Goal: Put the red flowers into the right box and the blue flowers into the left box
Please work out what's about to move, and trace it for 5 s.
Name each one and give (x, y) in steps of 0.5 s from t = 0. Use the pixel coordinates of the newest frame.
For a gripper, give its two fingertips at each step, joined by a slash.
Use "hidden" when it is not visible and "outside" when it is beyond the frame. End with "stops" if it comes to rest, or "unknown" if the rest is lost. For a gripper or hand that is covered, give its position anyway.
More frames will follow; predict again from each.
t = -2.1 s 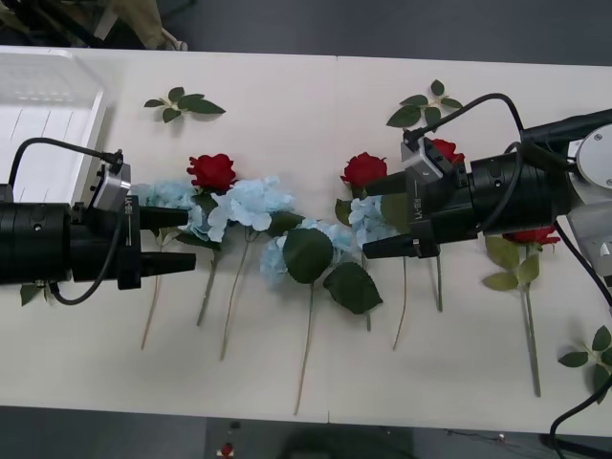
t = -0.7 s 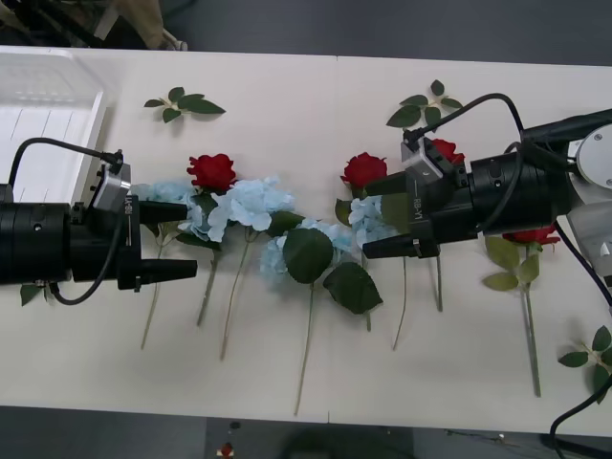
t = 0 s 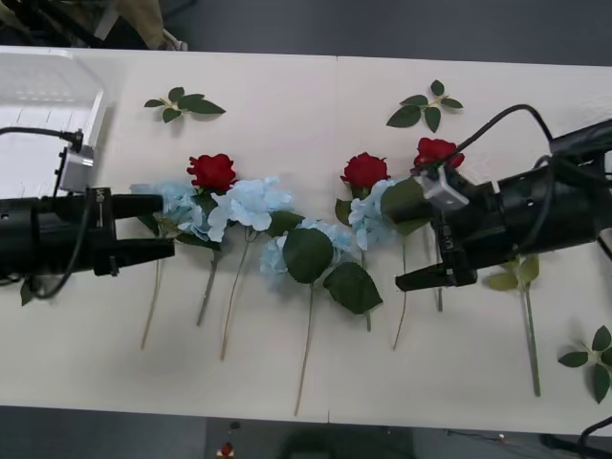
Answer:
blue hydrangea: (164, 245) (164, 245) (164, 245) (164, 245) (164, 245) (161, 238) (142, 219) (57, 150) hidden (6, 176) (10, 186)
red rose: (523, 283) (523, 283) (523, 283) (523, 283) (523, 283) (531, 280) (536, 278) hidden hidden hidden hidden
robot's left gripper: (174, 245)/(165, 205) (126, 224)/(97, 209) (153, 237)/(112, 221) (172, 254)/(128, 239) (187, 247)/(144, 240) (179, 240)/(149, 231) (161, 233)/(160, 233) (73, 178)/(73, 177) outside outside outside
robot's right gripper: (393, 280)/(389, 222) (490, 274)/(517, 268) (524, 255)/(571, 268) (508, 259)/(555, 273) (492, 260)/(538, 272) (522, 255)/(539, 259) (533, 259)/(534, 259) outside outside outside outside

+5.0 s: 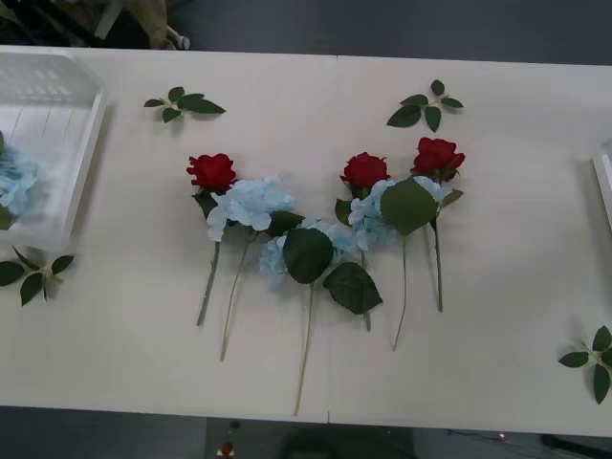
red rose: (437, 207) (437, 207) (437, 207) (437, 207) (437, 207) (441, 209) (446, 212) (528, 173) hidden hidden hidden
red rose: (211, 222) (211, 222) (211, 222) (211, 222) (211, 222) (221, 220) (231, 218) (186, 160) (194, 84) (286, 44) (416, 56)
blue hydrangea: (250, 245) (250, 245) (250, 245) (250, 245) (250, 245) (257, 247) stops
robot's left gripper: outside (80, 145)/(30, 136) (161, 201)/(117, 184) (215, 229)/(176, 207) (228, 256)/(188, 234) (237, 260)/(215, 248) (227, 248)/(226, 248) (185, 200)/(185, 200) (186, 124)/(186, 124) (278, 72)/(278, 72) (412, 95)/(412, 95)
robot's right gripper: outside outside (553, 169)/(603, 176) (459, 191)/(500, 193) (417, 186)/(455, 190) (420, 193)/(447, 194) (436, 195)/(436, 195) (496, 158)/(496, 158) outside outside outside

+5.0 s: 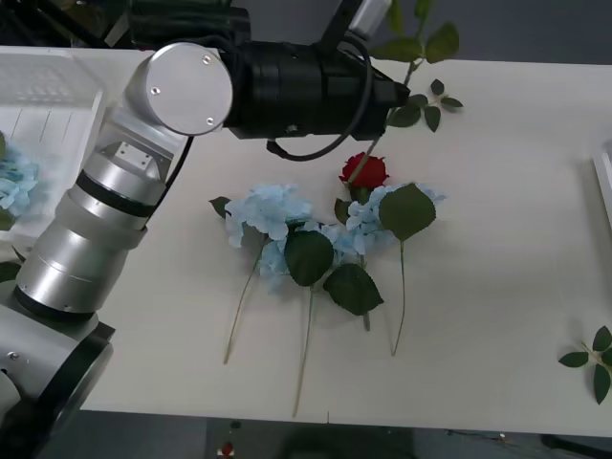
red rose: (412, 54) (466, 83) (472, 82) (472, 82) (472, 82) (469, 81) (459, 79) (449, 85) (440, 75) (478, 85) (601, 46)
robot's left gripper: (405, 91)/(405, 91) (463, 133)/(463, 133) (466, 134)/(466, 134) (466, 134)/(466, 134) (466, 134)/(466, 134) (466, 134)/(466, 134) (458, 127)/(458, 127) (457, 130)/(448, 125) (479, 144)/(430, 113) (458, 108)/(406, 86) (280, 173)/(253, 160)
robot's right gripper: outside outside (601, 140)/outside (592, 162)/outside (504, 194)/(512, 165) (411, 219)/(411, 189) (375, 194)/(378, 176) (370, 185)/(370, 185) (365, 184)/(365, 183) (437, 198)/(437, 197) outside

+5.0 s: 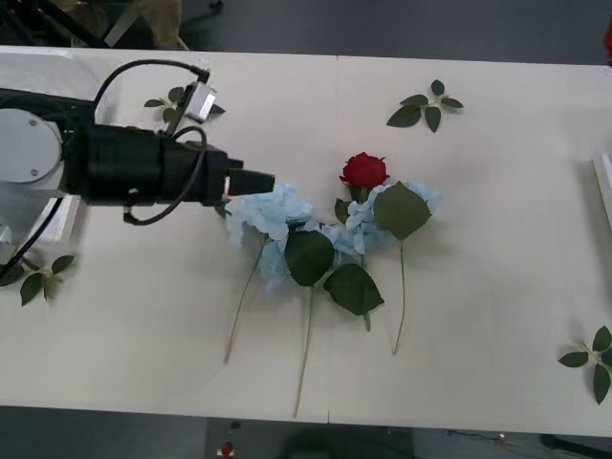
blue hydrangea: (261, 249) (261, 249) (261, 249) (261, 249) (261, 249) (265, 238) (187, 156) (65, 70) (11, 73) (31, 136) (31, 136)
blue hydrangea: (316, 292) (316, 292) (316, 292) (316, 292) (316, 292) (324, 312) (326, 328) stops
robot's left gripper: (271, 182)/(245, 168) (220, 274)/(189, 251) (250, 293)/(221, 257) (267, 311)/(240, 272) (266, 293)/(252, 270) (257, 282)/(257, 282) (196, 198)/(195, 198) outside outside outside (66, 123)/(39, 98)
robot's right gripper: outside outside outside outside outside (564, 247)/(610, 248) (451, 247)/(494, 250) (394, 243)/(435, 240) (392, 246)/(433, 245) (384, 260)/(424, 255) (396, 260)/(407, 258)

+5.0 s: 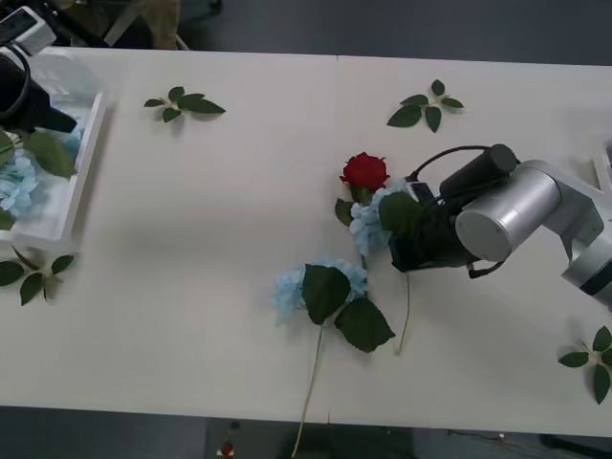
blue hydrangea: (399, 244) (411, 203) (399, 172) (372, 149) (344, 125) (335, 133) (325, 136) (294, 119) (258, 97) (222, 75) (159, 86)
robot's left gripper: (66, 123)/(39, 98) (181, 161)/(156, 140) (253, 262)/(232, 242) (283, 292)/(258, 267) (253, 233)/(238, 210) (292, 236)/(278, 205) (333, 208)/(310, 175) (340, 197)/(333, 187) (336, 192)/(336, 192) (260, 161)/(260, 161) (79, 100)/(79, 100)
robot's right gripper: (396, 260)/(407, 258) (401, 242)/(401, 242) (404, 172)/(404, 171) (345, 152)/(345, 152) (332, 154)/(332, 154) (323, 164)/(323, 163) (313, 167)/(313, 167) (313, 167)/(313, 167) (314, 165)/(314, 164) (304, 181)/(322, 150) (334, 193)/(356, 171)

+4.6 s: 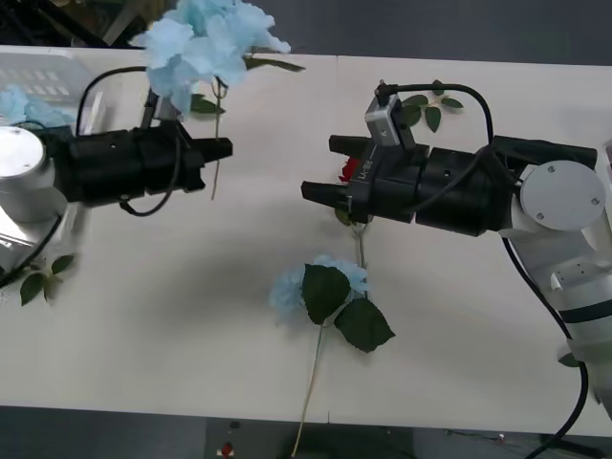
blue hydrangea: (215, 71) (145, 90) (76, 109) (6, 128) (10, 143) (26, 178) (34, 194) stops
red rose: (362, 223) (362, 223) (362, 223) (362, 223) (362, 223) (362, 223) (356, 227) (387, 204) (467, 162) hidden hidden
robot's left gripper: (237, 150)/(237, 149) (27, 105)/(27, 105) outside outside outside outside outside (72, 115)/(37, 93) (183, 174)/(152, 161) (248, 252)/(212, 243) (309, 310)/(267, 291)
robot's right gripper: (302, 185)/(325, 146) (352, 193)/(373, 181) (378, 185)/(413, 190) (365, 200)/(406, 203) (336, 212)/(378, 211) (326, 217)/(366, 214) (348, 217)/(355, 216) (354, 214)/(354, 214) (462, 155)/(463, 155) outside outside

